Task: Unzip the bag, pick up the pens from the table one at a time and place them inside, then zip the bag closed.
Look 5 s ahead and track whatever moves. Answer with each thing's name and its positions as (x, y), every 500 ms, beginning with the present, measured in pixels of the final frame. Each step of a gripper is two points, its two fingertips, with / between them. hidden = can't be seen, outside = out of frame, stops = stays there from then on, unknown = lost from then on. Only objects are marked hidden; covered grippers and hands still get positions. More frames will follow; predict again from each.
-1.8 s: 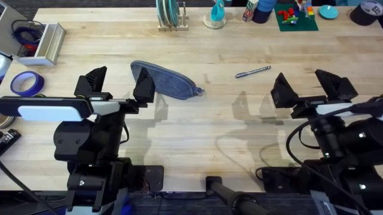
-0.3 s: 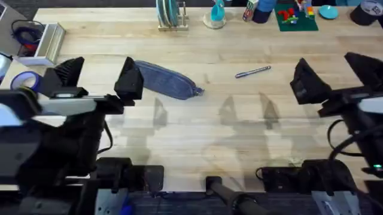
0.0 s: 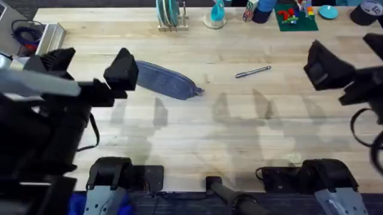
robot's left gripper: (74, 49)/(119, 48) (70, 34)/(117, 34) (79, 22)/(123, 22) (88, 29)/(129, 29) (90, 32)/(131, 33) (93, 26)/(128, 39) (103, 28)/(124, 40) (110, 28)/(117, 45) (110, 25)/(116, 50) (115, 31)/(120, 54) (126, 39)/(129, 59)
robot's right gripper: (319, 42)/(366, 36) (311, 29)/(354, 25) (299, 25)/(338, 24) (297, 27)/(334, 26) (297, 27)/(334, 26) (297, 27)/(334, 26) (297, 27)/(334, 26) (297, 27)/(334, 26) (297, 27)/(334, 27) (295, 33)/(331, 34) (295, 33)/(331, 34)

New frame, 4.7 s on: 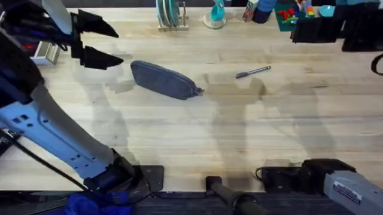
robot's left gripper: (118, 36)/(122, 56) (133, 39)/(134, 60) (138, 48)/(137, 68) (139, 51)/(138, 70) (139, 58)/(138, 63) stops
robot's right gripper: (295, 33)/(331, 34) (295, 33)/(331, 34) (295, 33)/(331, 34) (295, 33)/(331, 34) (295, 33)/(331, 34) (295, 33)/(331, 34) (292, 34)/(326, 34) (259, 60)/(281, 52) (240, 80)/(261, 62) (231, 88)/(252, 72) (224, 86)/(244, 70)

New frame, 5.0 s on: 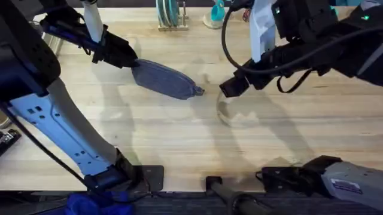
robot's right gripper: (224, 86)/(244, 70) (220, 76)/(241, 59) (219, 83)/(238, 67) (211, 89)/(227, 70) (205, 93)/(219, 75) (197, 96)/(209, 77) (193, 95)/(205, 76) (193, 94)/(203, 77) (196, 88)/(196, 87) stops

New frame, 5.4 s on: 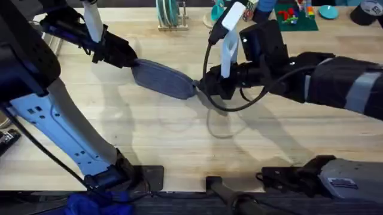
robot's right gripper: (198, 83)/(198, 83) (198, 81)/(198, 81) (193, 79)/(193, 79) (188, 67)/(188, 67) (175, 64)/(175, 64) (168, 57)/(168, 57) (159, 50)/(159, 50) (148, 52)/(148, 52) (147, 51)/(147, 51) (145, 50)/(145, 50) (149, 55)/(149, 55)

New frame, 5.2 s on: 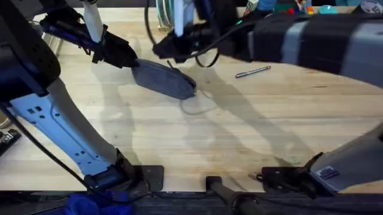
robot's right gripper: (154, 48)/(154, 48) (177, 27)/(178, 26) (187, 54)/(208, 32) (192, 64)/(212, 41) (181, 71)/(197, 49) (169, 79)/(183, 58) (171, 77)/(179, 65) (175, 72)/(176, 70) (175, 71)/(175, 71) (174, 68)/(174, 68) (166, 64)/(166, 64)

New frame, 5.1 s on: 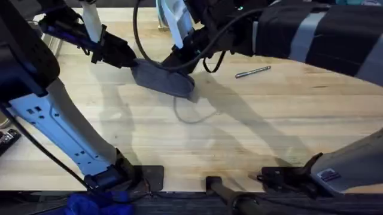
robot's left gripper: (138, 61)/(138, 61) (138, 61)/(138, 61) (138, 61)/(138, 61) (138, 61)/(138, 61) (138, 61)/(138, 61) (138, 61)/(138, 61) (138, 61)/(138, 61) (138, 62)/(138, 62) (138, 63)/(138, 63) (139, 54)/(137, 71) (139, 53)/(137, 72)
robot's right gripper: (165, 64)/(165, 63) (160, 63)/(160, 63) (154, 61)/(154, 61) (147, 59)/(147, 59) (136, 56)/(136, 55) (133, 55)/(133, 55) (133, 55)/(133, 55) (125, 57)/(140, 42) (126, 58)/(144, 40) (127, 47)/(147, 29) (136, 38)/(157, 21)

